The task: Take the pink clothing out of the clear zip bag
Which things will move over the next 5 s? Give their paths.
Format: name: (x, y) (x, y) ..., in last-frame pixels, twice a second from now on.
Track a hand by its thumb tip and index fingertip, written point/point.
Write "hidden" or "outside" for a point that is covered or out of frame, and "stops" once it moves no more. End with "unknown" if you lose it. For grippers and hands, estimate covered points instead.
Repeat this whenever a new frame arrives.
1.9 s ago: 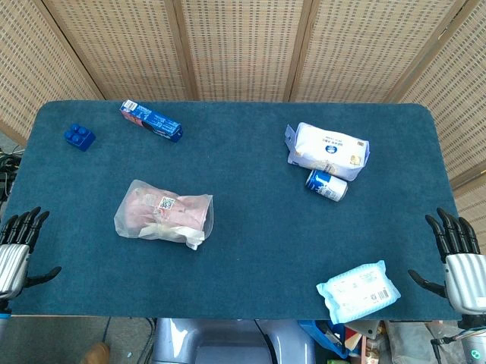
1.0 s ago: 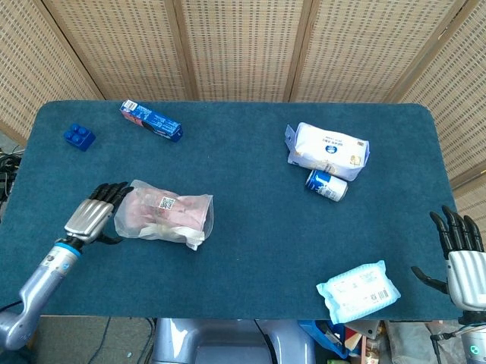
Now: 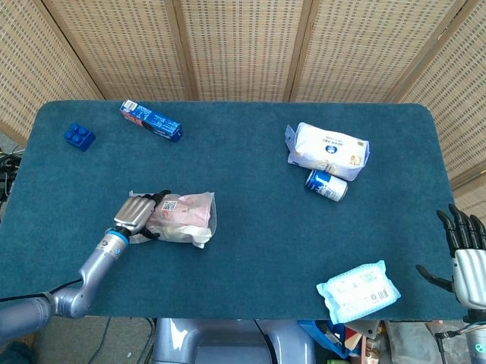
clear zip bag: (172, 218) (180, 215) (196, 202) (237, 199) (256, 197) (269, 199) (271, 201) (267, 202) (262, 204) (256, 208) (244, 215)
pink floral clothing: (173, 217) (181, 215) (198, 203) (238, 199) (256, 198) (269, 200) (271, 202) (269, 203) (267, 204) (263, 209) (252, 218)
left robot hand: (159, 235)/(170, 191) (162, 228)/(166, 199) (175, 220)/(178, 189) (210, 215)/(219, 184) (226, 213)/(236, 180) (239, 216)/(250, 180) (238, 215)/(252, 180) (236, 214)/(252, 180) (234, 213)/(251, 180) (230, 217)/(249, 174) (216, 224)/(233, 168)
right robot hand: (416, 265)/(437, 211) (404, 264)/(419, 208) (383, 250)/(392, 190) (347, 229)/(345, 179) (331, 224)/(329, 178) (311, 224)/(306, 178) (298, 226)/(297, 177) (295, 228)/(294, 181) (293, 229)/(291, 186) (285, 231)/(285, 193) (270, 243)/(269, 206)

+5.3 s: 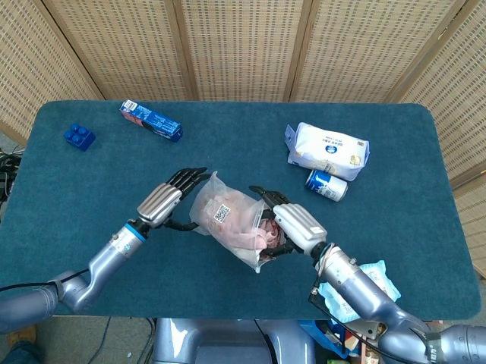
clear zip bag: (233, 221) (249, 256) (254, 254) (256, 254) (258, 252) (256, 248) (242, 241) (184, 216) (121, 183) (114, 179) (117, 174)
pink floral clothing: (241, 225) (253, 254) (258, 252) (260, 252) (262, 250) (262, 246) (261, 240) (263, 227) (289, 221) (298, 217) (299, 218)
left robot hand: (199, 224)/(211, 175) (169, 237)/(186, 192) (193, 246)/(217, 211) (212, 249)/(236, 223) (222, 248)/(239, 229) (220, 241)/(232, 228) (204, 228)/(212, 218) (141, 199)/(145, 188) (72, 180)/(73, 160) (63, 199)/(56, 146) (50, 222)/(31, 166)
right robot hand: (261, 253)/(259, 218) (270, 260)/(262, 231) (276, 260)/(269, 230) (278, 260)/(271, 231) (280, 258)/(272, 229) (281, 256)/(275, 227) (283, 251)/(278, 223) (294, 234)/(289, 209) (320, 214)/(320, 184) (353, 217)/(359, 161) (391, 247)/(402, 191)

